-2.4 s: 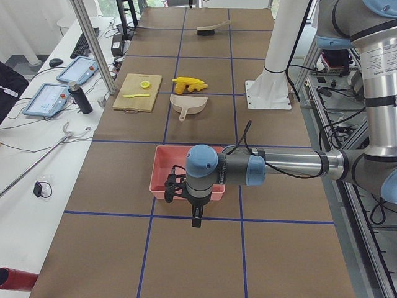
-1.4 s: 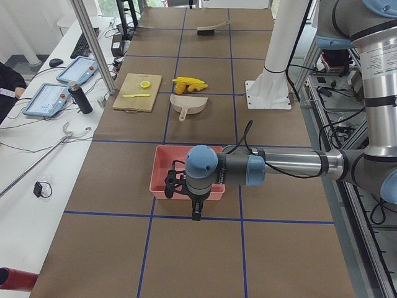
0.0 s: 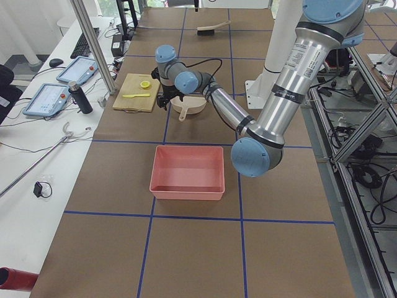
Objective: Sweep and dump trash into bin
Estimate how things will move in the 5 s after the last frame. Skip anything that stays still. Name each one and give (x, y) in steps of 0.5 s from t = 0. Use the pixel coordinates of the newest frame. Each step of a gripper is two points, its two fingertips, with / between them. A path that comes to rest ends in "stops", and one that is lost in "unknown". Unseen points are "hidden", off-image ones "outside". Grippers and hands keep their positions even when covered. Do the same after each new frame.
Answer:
hand brush with black bristles: (210, 29) (210, 29) (210, 29) (210, 29) (210, 29) (209, 29) (208, 28) (206, 27) (203, 37) (200, 49) (199, 60)
robot's left gripper: (166, 109)/(181, 101) (171, 96)/(186, 90) (177, 86)/(193, 82) (183, 83)/(199, 81) (181, 92)/(196, 95) (177, 103)/(192, 104) (175, 106)/(190, 107) (177, 109)/(192, 109) (180, 109)/(193, 109) stops
robot's right gripper: (198, 13)/(198, 7) (211, 17)/(212, 12) (223, 18)/(223, 13) (225, 21)/(224, 16) (224, 26)/(223, 21) (225, 29)/(224, 24) (226, 29)/(225, 28) (225, 27)/(224, 25) (221, 34)/(220, 32) (219, 49)/(219, 47) (218, 60)/(217, 58)

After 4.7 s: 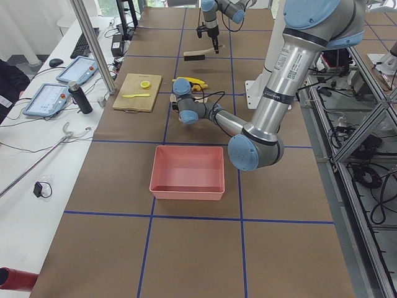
hand brush with black bristles: (199, 54) (198, 64) (198, 74) (197, 80) (198, 86) (199, 92) (198, 91) (194, 80) (188, 64) (183, 48) (187, 40)
yellow toy corn cob: (189, 81) (189, 81) (189, 81) (188, 86) (187, 91) (186, 97) (185, 99) (185, 99) (185, 99) (185, 99) (184, 95)
robot's right gripper: (218, 53)/(218, 51) (216, 67)/(216, 64) (216, 77)/(216, 75) (216, 84)/(216, 82) (217, 92)/(217, 89) (218, 96)/(218, 93) (215, 94)/(215, 91) (211, 86)/(211, 83) (207, 76)/(207, 73) (202, 52)/(202, 50) (204, 35)/(204, 33)

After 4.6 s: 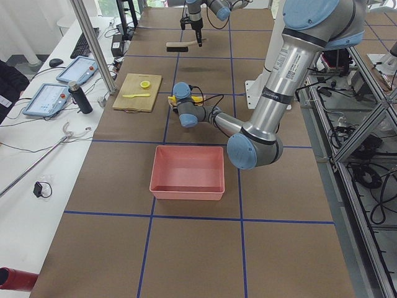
beige dustpan: (187, 104) (185, 101) (183, 97) (178, 107) (172, 121) (168, 138) (169, 159) (164, 161) (162, 151) (160, 137) (163, 122)
hand brush with black bristles: (182, 46) (187, 39) (193, 32) (197, 30) (200, 29) (202, 28) (203, 29) (203, 29) stops
yellow toy corn cob: (185, 99) (183, 94) (182, 89) (177, 98) (172, 111) (169, 127) (174, 149) (185, 153) (186, 156) (183, 158) (182, 160)
orange-yellow toy potato: hidden hidden hidden hidden hidden (170, 136) (172, 157) hidden hidden hidden (195, 170)
yellow toy ginger root: hidden hidden (194, 92) hidden hidden hidden hidden (198, 170) (203, 172) (208, 173) (212, 174)
robot's left gripper: (184, 113)/(189, 113) (187, 113)/(187, 113) (186, 109)/(186, 109) (178, 104)/(178, 104) (175, 120)/(176, 120) (180, 151)/(180, 151) (179, 177)/(180, 177) (167, 178)/(167, 178) (155, 170)/(155, 170) (157, 161)/(157, 161) (168, 135)/(168, 135)
robot's right gripper: (202, 50)/(202, 47) (205, 35)/(205, 33) (210, 32)/(210, 30) (214, 29)/(214, 28) (219, 27)/(219, 26) stops

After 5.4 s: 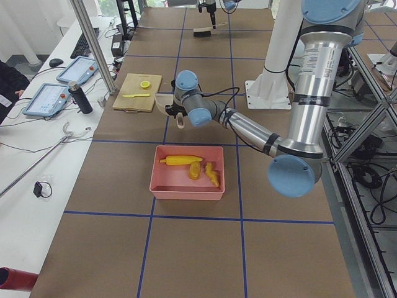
beige dustpan: (173, 106) (181, 105) (189, 104) (197, 103) stops
robot's left gripper: (178, 117)/(178, 117) (194, 114)/(194, 114) (197, 110)/(197, 110) (197, 109)/(200, 109) (189, 104)/(204, 105) (172, 109)/(188, 110) (149, 137)/(167, 133) (147, 192)/(163, 175) (161, 217)/(171, 194) (185, 226)/(188, 202) (186, 224)/(188, 201)
robot's right gripper: (216, 30)/(215, 26) (205, 24)/(204, 19) (196, 13)/(196, 8) (197, 9)/(198, 4) stops

